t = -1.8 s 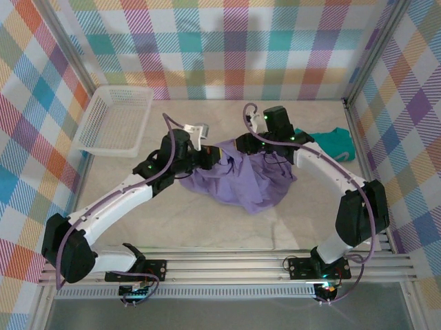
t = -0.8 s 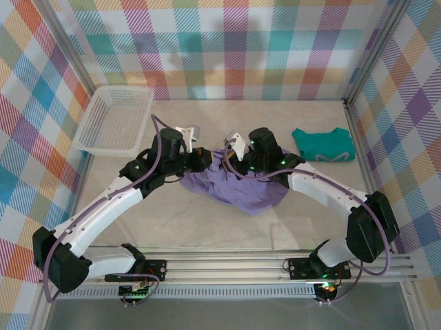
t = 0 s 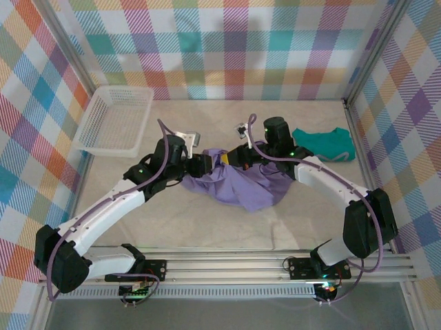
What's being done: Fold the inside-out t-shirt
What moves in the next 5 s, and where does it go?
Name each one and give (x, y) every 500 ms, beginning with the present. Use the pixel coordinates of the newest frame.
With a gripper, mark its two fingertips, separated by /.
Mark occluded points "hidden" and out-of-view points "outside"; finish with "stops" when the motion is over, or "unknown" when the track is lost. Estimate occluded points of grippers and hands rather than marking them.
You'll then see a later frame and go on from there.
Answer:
robot's left gripper: (203, 159)/(210, 160) (210, 163)/(218, 164) (213, 160)/(215, 160) (217, 156)/(217, 156) (216, 154)/(216, 154) (216, 154)/(216, 154) (215, 154)/(215, 154) (203, 147)/(203, 147) (202, 150)/(202, 150) stops
robot's right gripper: (222, 158)/(223, 158) (223, 157)/(223, 157) (227, 159)/(227, 159) (230, 162)/(230, 161) (239, 157)/(243, 155) (225, 184)/(232, 174) (216, 177)/(221, 170) (230, 177)/(230, 177) (236, 163)/(237, 163) (241, 172)/(247, 168) (222, 172)/(228, 160)

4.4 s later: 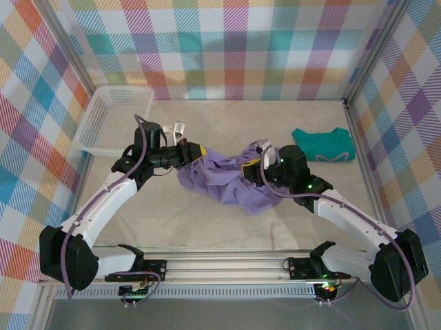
robot's left gripper: (205, 151)/(205, 151) (205, 151)/(205, 151) (206, 150)/(206, 150) (205, 150)/(205, 150) (203, 153)/(205, 152) (203, 165)/(211, 165) (209, 171)/(219, 172) (214, 166)/(216, 166) (208, 154)/(208, 154) (205, 160)/(205, 160) (209, 160)/(209, 160)
robot's right gripper: (241, 168)/(245, 165) (226, 172)/(233, 161) (221, 167)/(225, 160) (227, 158)/(227, 158) (231, 151)/(231, 150) (226, 151)/(226, 151) (225, 149)/(225, 149) (227, 149)/(228, 149) (235, 148)/(236, 148) (240, 158)/(242, 156) (237, 173)/(244, 168)

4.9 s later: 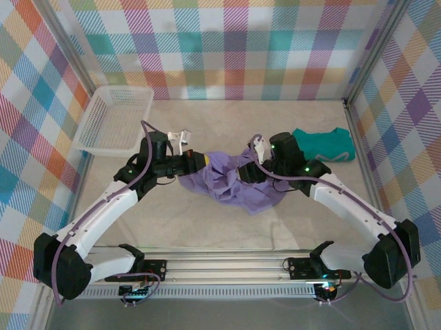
robot's left gripper: (208, 160)/(208, 160) (211, 160)/(211, 160) (210, 160)/(210, 160) (206, 160)/(206, 160) (208, 159)/(208, 159) (206, 158)/(206, 158) (195, 162)/(198, 161) (193, 166)/(201, 167) (198, 177)/(210, 179) (205, 190)/(211, 192) (199, 192)/(206, 193)
robot's right gripper: (238, 172)/(246, 168) (228, 172)/(239, 165) (238, 168)/(242, 166) (243, 165)/(243, 165) (234, 174)/(242, 168) (233, 177)/(233, 177) (226, 174)/(227, 173) (229, 178)/(229, 178) (231, 176)/(231, 175) stops

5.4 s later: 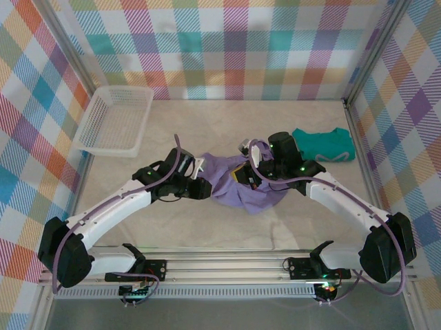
robot's left gripper: (205, 191)/(210, 192) (205, 189)/(214, 191) (209, 192)/(212, 193) (198, 191)/(198, 191) (194, 195)/(195, 196) (197, 195)/(204, 198) (202, 194)/(207, 197) (211, 206)/(211, 206) (217, 209)/(217, 209) (207, 189)/(207, 189) (207, 177)/(207, 177)
robot's right gripper: (232, 174)/(233, 173) (232, 174)/(233, 173) (232, 173)/(233, 172) (238, 170)/(240, 168) (239, 169)/(239, 169) (235, 164)/(235, 164) (233, 162)/(233, 162) (234, 158)/(234, 158) (230, 161)/(233, 159) (235, 169)/(241, 166) (223, 210)/(227, 197)

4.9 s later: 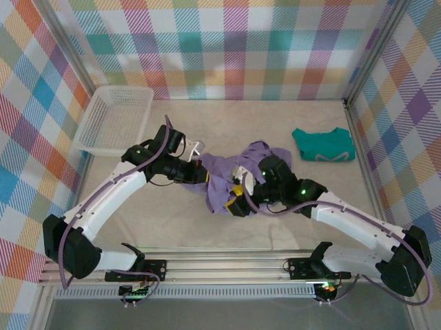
robot's left gripper: (207, 178)/(207, 178) (207, 176)/(207, 176) (204, 174)/(204, 174) (206, 185)/(207, 185) (206, 187)/(207, 187) (205, 186)/(205, 186) (206, 186)/(206, 186) (205, 185)/(205, 185) (205, 185)/(205, 185) (205, 185)/(205, 185) (201, 186)/(201, 187)
robot's right gripper: (226, 205)/(231, 193) (213, 213)/(218, 197) (223, 192)/(223, 191) (244, 167)/(244, 166) (244, 173)/(248, 170) (238, 178)/(242, 175) (233, 186)/(237, 184) (241, 174)/(242, 174) (233, 180)/(238, 179) (234, 179)/(234, 179) (246, 165)/(247, 165)

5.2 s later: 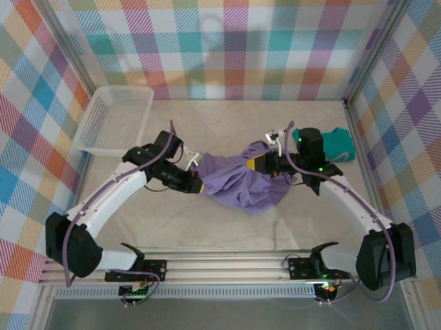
purple t-shirt: (241, 178) (241, 178) (241, 178) (241, 179) (241, 180) (240, 184) (239, 184) (240, 179) (238, 161) (234, 156) (232, 157)
robot's left gripper: (202, 190)/(202, 190) (205, 193)/(206, 193) (206, 200)/(206, 200) (211, 204)/(212, 204) (216, 224)/(218, 226) (208, 197)/(219, 200) (180, 166)/(195, 160) (199, 156)/(202, 155) (195, 107)/(196, 107) (182, 176)/(196, 174) (210, 166)/(225, 171)
robot's right gripper: (248, 163)/(248, 163) (241, 170)/(241, 170) (243, 168)/(243, 168) (247, 167)/(248, 167) (249, 187)/(251, 185) (247, 197)/(253, 196) (247, 166)/(260, 167) (241, 154)/(244, 154) (265, 115)/(267, 114) (242, 172)/(254, 168) (248, 161)/(261, 161)

